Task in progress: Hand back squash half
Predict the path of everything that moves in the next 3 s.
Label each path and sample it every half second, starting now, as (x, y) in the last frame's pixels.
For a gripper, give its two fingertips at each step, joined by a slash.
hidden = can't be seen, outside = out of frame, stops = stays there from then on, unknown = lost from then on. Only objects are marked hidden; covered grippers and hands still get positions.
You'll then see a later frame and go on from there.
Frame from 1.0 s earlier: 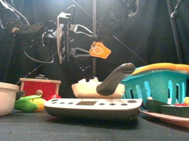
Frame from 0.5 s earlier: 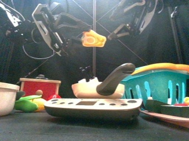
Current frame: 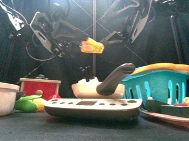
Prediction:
orange toy squash half: (92, 46) (92, 46) (92, 46) (92, 47) (93, 47) (93, 49) (92, 51)
left gripper: (88, 37)/(84, 45) (88, 37)/(84, 45) (88, 37)/(84, 45) (89, 38)/(84, 46) (89, 39)/(84, 46) (89, 40)/(84, 47) (91, 42)/(84, 51)
right gripper: (102, 21)/(100, 43) (96, 31)/(96, 50) (92, 41)/(93, 59) (90, 41)/(92, 59) (90, 42)/(91, 59) (92, 47)/(92, 54) (92, 49)/(93, 53)

